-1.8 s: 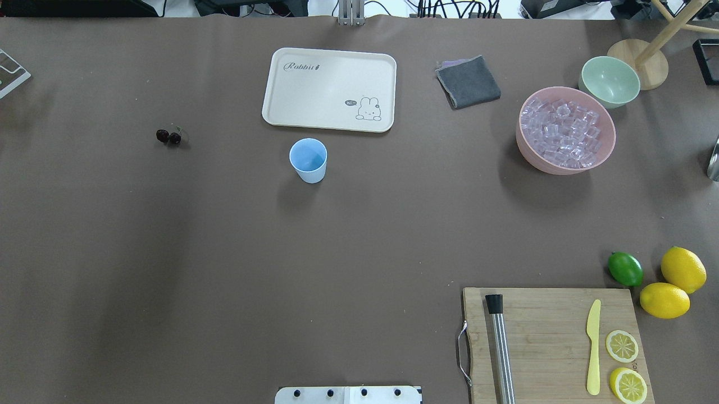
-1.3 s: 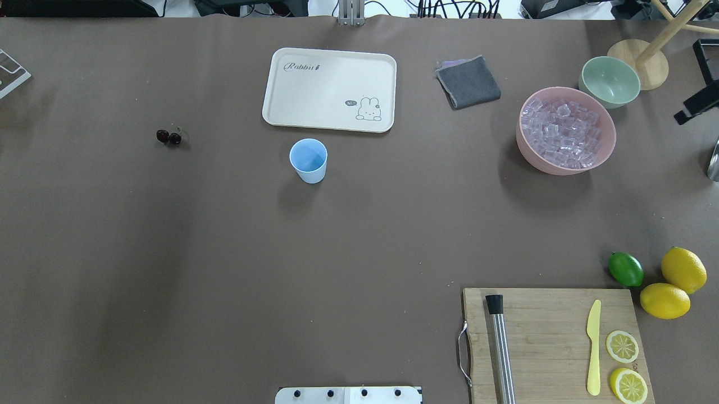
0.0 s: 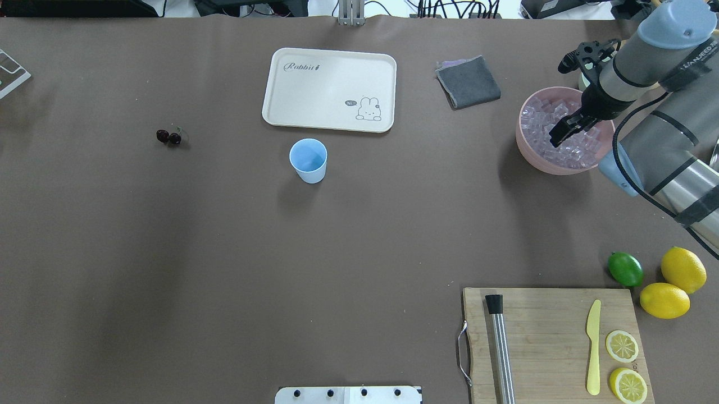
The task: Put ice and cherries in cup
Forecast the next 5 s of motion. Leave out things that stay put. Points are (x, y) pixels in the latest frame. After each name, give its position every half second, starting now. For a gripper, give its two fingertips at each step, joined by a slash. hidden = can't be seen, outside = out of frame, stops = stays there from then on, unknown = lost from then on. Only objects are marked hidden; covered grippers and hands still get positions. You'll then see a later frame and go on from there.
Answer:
clear ice cube: (558, 149) (559, 150) (556, 140) (503, 105) hidden hidden hidden hidden (308, 168) stops
robot's right gripper: (554, 143)/(583, 127) (559, 152)/(579, 142) (554, 143)/(564, 138) (507, 103)/(519, 100) (394, 109)/(407, 109) (319, 138)/(332, 139) (301, 142)/(315, 143) (314, 136)/(351, 138) (434, 126)/(475, 117) (528, 126)/(563, 105) (522, 125)/(552, 103)

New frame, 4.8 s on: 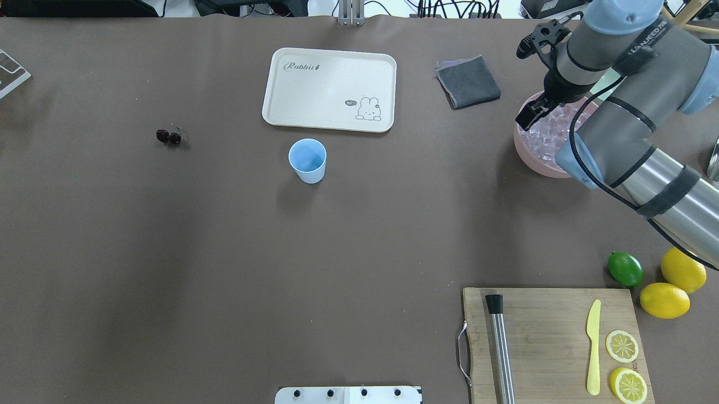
clear ice cube: (537, 128) (537, 128) (537, 128) (516, 122) (471, 109) (436, 99) hidden hidden hidden (306, 165) (306, 165)
robot's right gripper: (525, 127)/(558, 104) (523, 125)/(549, 105) (529, 128)/(545, 116) (543, 116)/(551, 110) (498, 94)/(508, 89) (367, 108)/(378, 107) (302, 130)/(314, 129) (297, 138)/(311, 137) (329, 142)/(372, 136) (458, 132)/(501, 115) (557, 125)/(599, 110)

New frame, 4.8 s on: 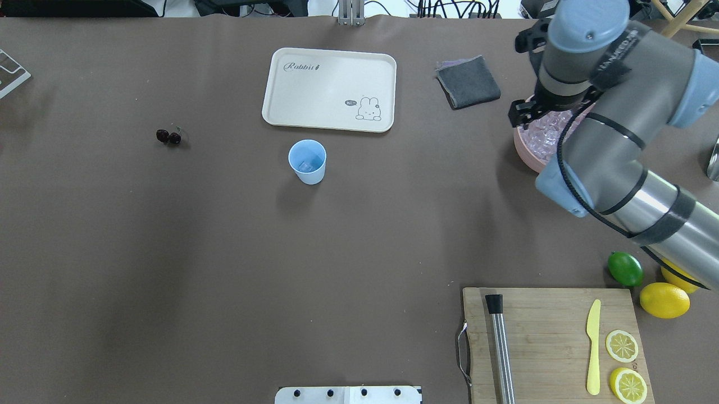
clear ice cube: (549, 135) (549, 135) (549, 135) (549, 135) (549, 135) (549, 135) (551, 134) (554, 132) (527, 119) (479, 97) hidden
robot's right gripper: (528, 125)/(571, 110) (560, 131)/(600, 112) (558, 127)/(592, 103) (551, 118)/(585, 97) (539, 123)/(571, 111) (538, 133)/(560, 126) (539, 139)/(559, 132) (546, 137)/(559, 133) (537, 113)/(551, 109) (442, 100)/(458, 98) (322, 120)/(337, 120)

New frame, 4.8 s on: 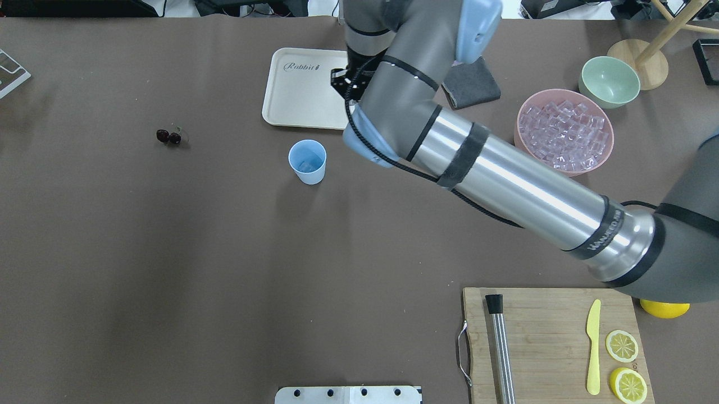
robot's left gripper: outside outside outside outside outside outside/(44, 118) (106, 130)/(143, 136) (150, 115)/(186, 119) (158, 107)/(195, 110) (155, 109)/(192, 111) (154, 116)/(191, 118)
robot's right gripper: (366, 108)/(382, 108) (296, 132)/(312, 131) (296, 148)/(316, 146) (304, 142)/(349, 138) (438, 117)/(481, 108) (613, 102)/(655, 86) (716, 96)/outside outside outside outside outside

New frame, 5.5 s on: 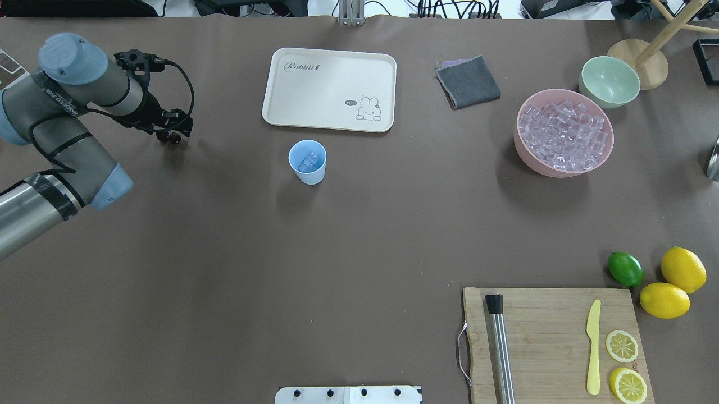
pair of dark cherries: (169, 136) (179, 122) (188, 108) (204, 101) (243, 126) (282, 151) (306, 166) stops
robot's left gripper: (156, 126)/(190, 128) (157, 132)/(187, 134) (173, 121)/(187, 122) (208, 91)/(222, 90) (286, 135)/(299, 132) (301, 152)/(315, 149) (259, 135)/(298, 126) (95, 87)/(138, 77) outside outside outside

